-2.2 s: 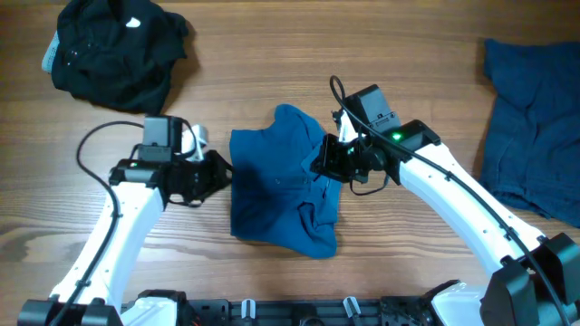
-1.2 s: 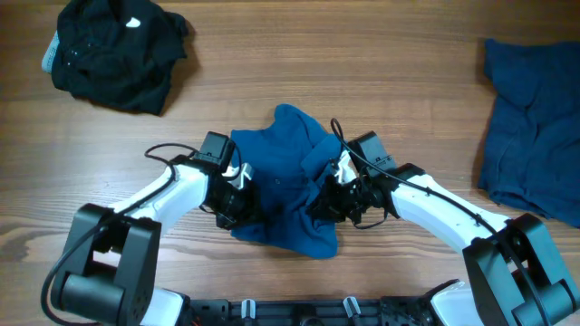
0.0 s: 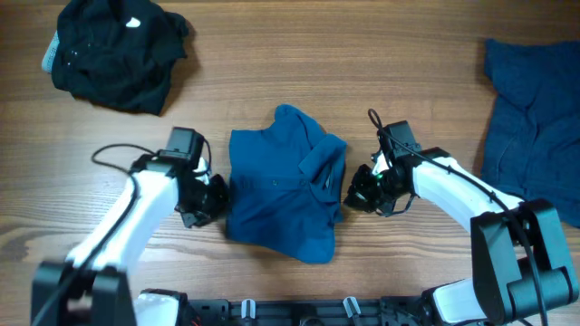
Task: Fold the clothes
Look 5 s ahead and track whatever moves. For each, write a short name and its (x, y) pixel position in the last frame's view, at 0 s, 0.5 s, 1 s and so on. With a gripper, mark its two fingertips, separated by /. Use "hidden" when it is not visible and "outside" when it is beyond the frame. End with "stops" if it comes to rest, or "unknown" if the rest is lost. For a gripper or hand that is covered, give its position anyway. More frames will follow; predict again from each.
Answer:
folded blue polo shirt: (285, 186) (285, 186) (285, 186) (285, 186) (304, 197) (307, 193) (308, 192) (308, 192) (311, 192) (316, 191) (321, 191)
robot's left gripper: (227, 216)/(231, 213) (204, 187)/(239, 168) (223, 178)/(257, 166) (240, 170)/(265, 159) (259, 195)/(277, 178) (267, 172)/(281, 157) (233, 173)/(254, 154) (244, 194)/(271, 180) (256, 193)/(280, 180) (273, 196)/(288, 183) (284, 199)/(284, 199)
robot's right gripper: (346, 203)/(346, 203) (347, 167)/(385, 184) (347, 186)/(385, 198) (346, 185)/(384, 197) (344, 183)/(381, 194) (344, 183)/(382, 195) (345, 191)/(383, 201) (342, 188)/(378, 198) stops

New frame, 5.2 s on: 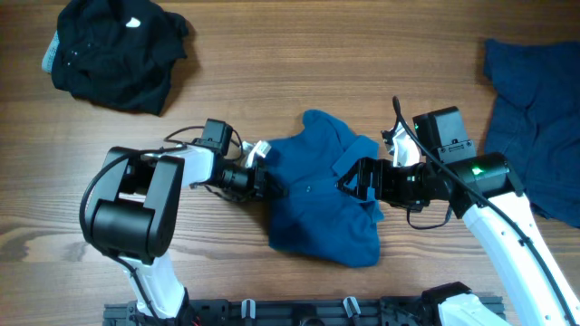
folded blue polo shirt: (323, 191) (276, 127) (229, 63) (183, 25) (153, 17) (127, 29) (117, 33) (118, 33) stops
robot's left gripper: (285, 194)/(286, 194) (272, 105)/(273, 105) (204, 45)/(205, 45) outside outside (78, 30)/(78, 30) (58, 39)/(61, 35) (60, 65)/(73, 52) (81, 64)/(97, 48) (99, 68)/(99, 67) (104, 66)/(105, 66)
robot's right gripper: (340, 185)/(377, 194) (344, 196)/(382, 205) (347, 204)/(386, 214) stops

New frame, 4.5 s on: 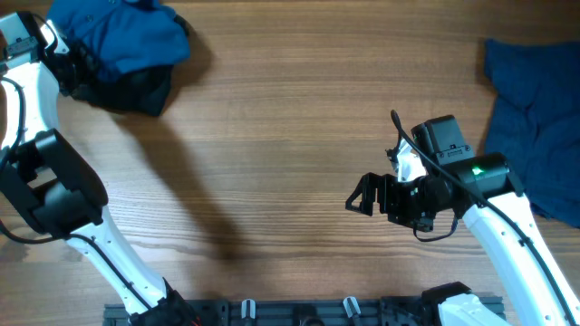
robot's left gripper: (99, 68)/(99, 67) (104, 66)/(105, 66) (101, 59)/(102, 59) (97, 70)/(106, 39) (37, 13)/outside (75, 38)/(107, 15) (48, 12)/outside (78, 5)/outside (103, 29)/(138, 8) (53, 2)/outside (71, 36)/(103, 12)
robot's right gripper: (349, 205)/(388, 217) (349, 206)/(388, 217) (349, 206)/(388, 216) (349, 206)/(388, 216) (348, 203)/(387, 213) (348, 203)/(387, 213) (348, 202)/(387, 212) (348, 202)/(386, 211) (349, 202)/(388, 210) (348, 200)/(387, 208) (347, 196)/(386, 205)

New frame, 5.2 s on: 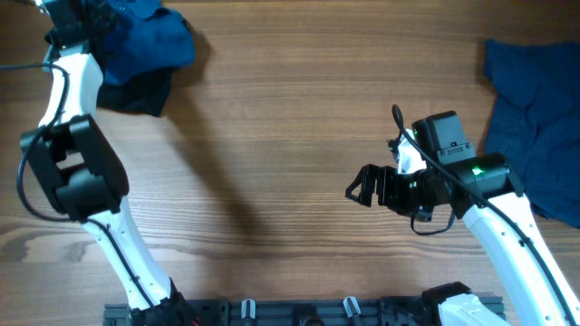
robot's left gripper: (67, 29)/(100, 4) (55, 11)/outside (113, 116)/(168, 100) (133, 210)/(188, 216) (144, 213)/(196, 216) stops
robot's right gripper: (349, 193)/(388, 204) (362, 202)/(402, 211) (389, 247)/(425, 248) (405, 265)/(440, 265) (434, 227)/(471, 231) (436, 225)/(475, 231) (440, 224)/(479, 233) (456, 181)/(498, 194) (426, 167)/(468, 167) (415, 165)/(457, 165) (423, 162)/(463, 168)

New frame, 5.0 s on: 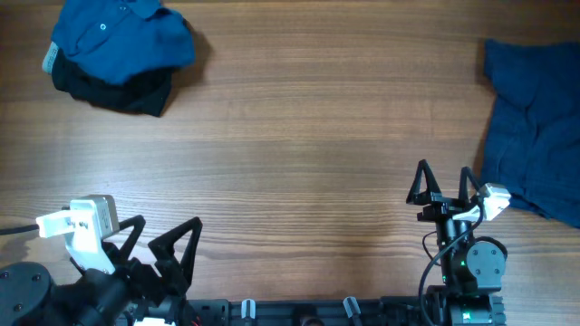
robot's left gripper: (144, 213)/(196, 216) (144, 213)/(196, 216) (144, 213)/(196, 216) (144, 214)/(196, 217) (150, 204)/(200, 213) (181, 166)/(223, 180) (165, 169)/(209, 173) (152, 170)/(197, 169) (149, 175)/(193, 171) stops
robot's right gripper: (423, 162)/(463, 168) (413, 166)/(458, 165) stops

